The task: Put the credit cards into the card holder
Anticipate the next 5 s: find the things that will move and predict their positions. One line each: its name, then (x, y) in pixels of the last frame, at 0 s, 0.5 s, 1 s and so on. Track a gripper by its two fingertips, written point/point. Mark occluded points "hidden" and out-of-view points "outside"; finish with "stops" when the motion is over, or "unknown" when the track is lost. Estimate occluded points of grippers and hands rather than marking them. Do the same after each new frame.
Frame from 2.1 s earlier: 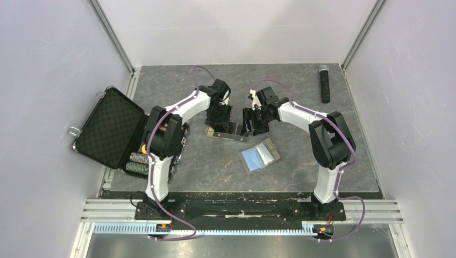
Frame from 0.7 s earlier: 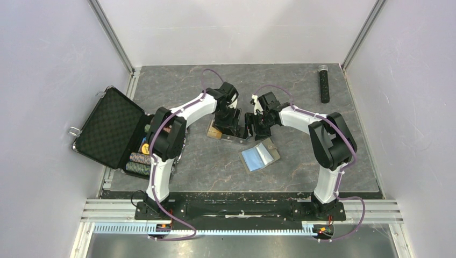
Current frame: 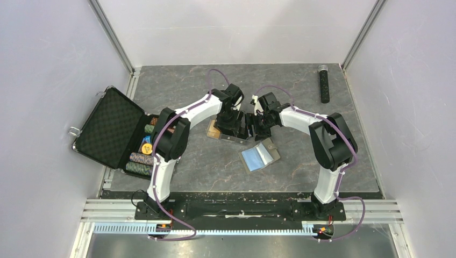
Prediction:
robot's left gripper: (223, 132)/(236, 135) (223, 132)/(236, 135) (226, 133)/(239, 136) (225, 132)/(239, 135) (225, 133)/(238, 135) (228, 130)/(242, 132) (225, 128)/(239, 129) (228, 132)/(240, 133) (230, 133)/(242, 136) (234, 135)/(245, 137) (238, 135)/(247, 137)

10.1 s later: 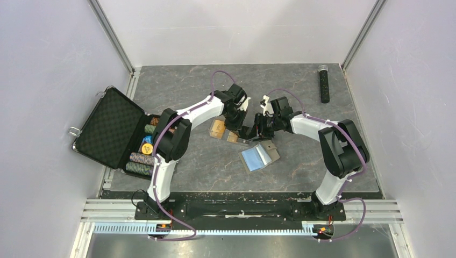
black credit card: (245, 132) (245, 132) (245, 132) (245, 132) (247, 132) (247, 131) (246, 127) (245, 123) (242, 110) (242, 104) (248, 110)
robot's left gripper: (240, 135)/(240, 135) (240, 131)/(245, 132) (239, 133)/(243, 134) (242, 135)/(242, 135) (243, 135)/(243, 135) (244, 134)/(244, 134) (248, 133)/(251, 133) (246, 130)/(246, 130) (235, 105)/(235, 105) (240, 104)/(240, 104) (236, 118)/(238, 117)
robot's right gripper: (248, 138)/(253, 139) (248, 138)/(253, 139) (248, 138)/(253, 139) (249, 138)/(253, 139) (249, 139)/(254, 140) (249, 139)/(254, 140) (249, 139)/(254, 140) (247, 134)/(258, 136) (246, 120)/(256, 121) (243, 107)/(243, 107) (246, 114)/(246, 114)

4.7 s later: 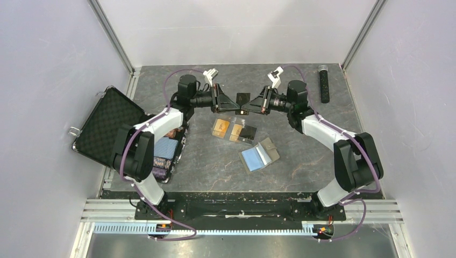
black credit card: (243, 103) (253, 116) (262, 125) (261, 135) (261, 145) (263, 151) (263, 152) (262, 153) (262, 153) (262, 156) (261, 158)
clear tray with orange cards: (234, 130) (234, 130) (235, 128) (237, 123) (238, 117) stops
robot's left gripper: (238, 108)/(239, 107) (236, 136)/(238, 136) (241, 142)/(243, 142) (246, 133)/(249, 134) (250, 154)/(253, 154) (247, 157)/(247, 157) (247, 158)/(247, 158) (243, 159)/(244, 159) stops
robot's right gripper: (243, 108)/(243, 108) (253, 119)/(253, 119) (263, 128)/(263, 128) (263, 137)/(263, 137) (263, 149)/(263, 149) (264, 153)/(264, 153) (263, 156)/(263, 156) (263, 157)/(263, 157) (263, 156)/(263, 156) (262, 159)/(262, 159) (261, 162)/(261, 162)

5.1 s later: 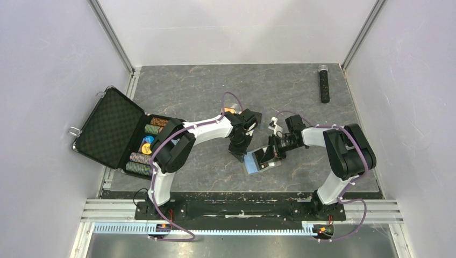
black credit card: (261, 158) (260, 158) (259, 159) (259, 158) (259, 158) (258, 159) (254, 160) (252, 160) stops
robot's left gripper: (243, 161)/(243, 161) (243, 161)/(243, 161) (243, 161)/(243, 161) (245, 162)/(245, 162) (245, 162)/(245, 162) (244, 162)/(244, 162) (242, 162)/(242, 162) (240, 158)/(240, 158) (239, 152)/(240, 152) (241, 147)/(245, 147) (242, 150)/(247, 148)
robot's right gripper: (261, 162)/(261, 162) (258, 162)/(259, 162) (256, 162)/(260, 162) (256, 161)/(265, 160) (257, 162)/(267, 160) (258, 162)/(262, 161) (256, 162)/(259, 162) (251, 163)/(255, 163) (247, 163)/(255, 163) (251, 161)/(258, 159) (255, 161)/(256, 161)

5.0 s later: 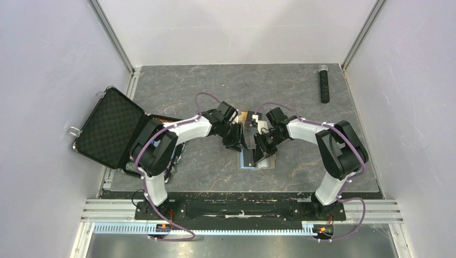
robot's left gripper: (242, 150)/(247, 149) (242, 153)/(246, 152) (238, 153)/(245, 152) (241, 152)/(246, 152) (238, 151)/(242, 150) (240, 150)/(243, 150) (244, 149)/(247, 149) (243, 147)/(243, 147) (253, 151)/(257, 151) (264, 150)/(271, 150) (267, 148)/(273, 147)
robot's right gripper: (255, 161)/(256, 161) (254, 161)/(254, 161) (253, 161)/(254, 161) (252, 161)/(253, 161) (251, 161)/(252, 161) (251, 162)/(252, 162) (251, 162)/(252, 162) (251, 156)/(256, 155) (260, 147)/(265, 146) (268, 137)/(278, 137) (270, 134)/(281, 134)

